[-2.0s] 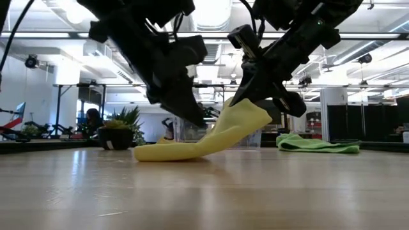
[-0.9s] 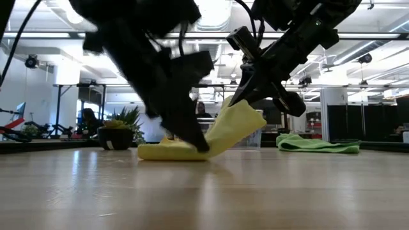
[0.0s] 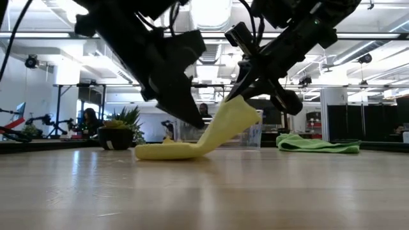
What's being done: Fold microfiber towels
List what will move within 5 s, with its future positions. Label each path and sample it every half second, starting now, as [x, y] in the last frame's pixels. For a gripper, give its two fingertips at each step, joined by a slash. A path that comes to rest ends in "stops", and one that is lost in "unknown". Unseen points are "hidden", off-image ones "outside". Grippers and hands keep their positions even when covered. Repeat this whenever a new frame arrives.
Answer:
yellow microfiber towel: [201, 135] [189, 140] [166, 142] [168, 142] [173, 143] [182, 144] [199, 144] [208, 140] [202, 139] [199, 137] [197, 140]
robot's left gripper: [200, 126]/[200, 126] [149, 131]/[149, 131] [150, 141]/[150, 141] [127, 141]/[127, 141] [117, 135]/[117, 135] [121, 154]/[121, 154] [149, 155]/[149, 155] [172, 162]/[172, 162] [174, 160]/[174, 160] [175, 160]/[175, 160] [176, 139]/[176, 139]
robot's right gripper: [227, 104]/[227, 104] [208, 114]/[208, 114] [177, 119]/[177, 119] [191, 125]/[191, 125] [197, 127]/[197, 127] [196, 125]/[196, 125] [209, 122]/[209, 122] [205, 118]/[205, 118] [192, 124]/[193, 125] [171, 95]/[184, 109] [204, 57]/[215, 69]

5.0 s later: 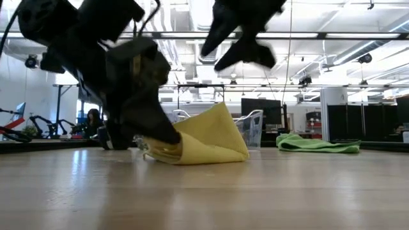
yellow microfiber towel: [197, 140] [196, 141] [196, 142] [196, 143] [192, 144] [189, 145] [189, 145] [189, 146] stops
robot's left gripper: [176, 139]/[176, 139] [172, 96]/[172, 96] [173, 110]/[173, 110] [170, 114]/[170, 114] [169, 116]/[169, 116] [168, 116]/[168, 116] [164, 144]/[164, 144] [164, 152]/[164, 152] [167, 149]/[167, 149] [167, 148]/[167, 148] [173, 142]/[173, 142]
robot's right gripper: [204, 57]/[215, 69] [228, 78]/[238, 91] [224, 114]/[228, 118] [201, 117]/[205, 121] [184, 138]/[190, 142] [174, 86]/[179, 92] [195, 122]/[195, 122] [182, 126]/[182, 126] [180, 147]/[180, 147] [184, 113]/[186, 118] [195, 124]/[196, 122]

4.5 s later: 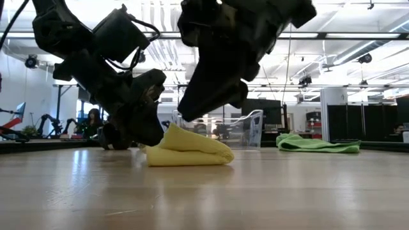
yellow microfiber towel: [188, 149] [188, 148] [189, 148] [188, 150] [187, 152] [187, 149] [183, 148] [173, 133] [160, 109] [169, 86] [188, 86]
robot's left gripper: [167, 148]/[167, 148] [173, 142]/[173, 142] [172, 136]/[172, 136] [171, 120]/[171, 120] [171, 112]/[171, 112] [170, 108]/[170, 108] [159, 85]/[159, 85] [146, 75]/[146, 75] [137, 62]/[137, 62] [134, 48]/[134, 48] [137, 52]/[137, 52]
robot's right gripper: [184, 113]/[186, 118] [195, 124]/[196, 122] [192, 125]/[193, 124] [180, 133]/[181, 132] [177, 168]/[178, 160] [177, 165]/[182, 160] [182, 165]/[183, 165] [167, 118]/[167, 118] [162, 66]/[162, 66] [173, 50]/[173, 50] [191, 58]/[191, 58]

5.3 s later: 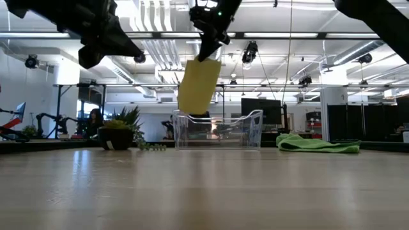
yellow microfiber towel: [199, 86] [199, 113] [196, 126] [194, 131] [194, 132] [194, 133] [194, 134] [194, 134] [194, 134] [194, 134] [195, 140]
robot's left gripper: [141, 54]/[141, 54] [145, 58]/[145, 58] [145, 58]/[145, 58] [146, 58]/[146, 58] [148, 59]/[148, 59] stops
robot's right gripper: [200, 62]/[200, 62] [197, 89]/[197, 89] [190, 109]/[190, 109] [184, 117]/[186, 117] [185, 95]/[188, 98] [192, 114]/[192, 114] [188, 128]/[188, 128] [186, 120]/[186, 120] [186, 119]/[186, 119] [194, 118]/[194, 118] [192, 134]/[192, 134]

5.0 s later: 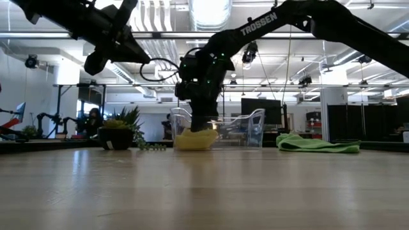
robot's left gripper: [150, 61]/[150, 61] [150, 61]/[150, 61] [150, 61]/[150, 61] [150, 61]/[150, 61] [150, 62]/[150, 62] [153, 67]/[153, 67] [153, 66]/[153, 66] [157, 60]/[157, 60] [161, 40]/[161, 40] [165, 31]/[165, 31] [166, 32]/[166, 32]
robot's right gripper: [192, 134]/[192, 134] [186, 124]/[186, 124] [192, 131]/[192, 131] [189, 100]/[189, 100] [189, 90]/[189, 90] [187, 115]/[187, 115] [183, 88]/[183, 88] [243, 19]/[243, 20] [310, 50]/[310, 50] [307, 84]/[310, 86] [328, 101]/[329, 102]

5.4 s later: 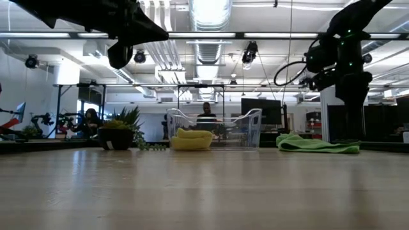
green microfiber towel: [314, 145] [314, 145] [314, 145] [314, 145] [316, 143] [311, 129] [305, 108] [288, 89] [236, 85] [245, 79] [250, 75]
robot's left gripper: [168, 37]/[168, 37] [168, 37]/[168, 37] [169, 34]/[169, 34] [169, 34]/[169, 34] [169, 33]/[169, 33] [170, 31]/[170, 31] outside outside outside outside [212, 31]/[220, 21]
robot's right gripper: [355, 120]/[353, 121] [358, 124]/[355, 123] [360, 140]/[358, 140] [363, 147]/[361, 147] [360, 139]/[360, 139] [333, 80]/[333, 80] [309, 9]/[309, 9] outside outside outside outside

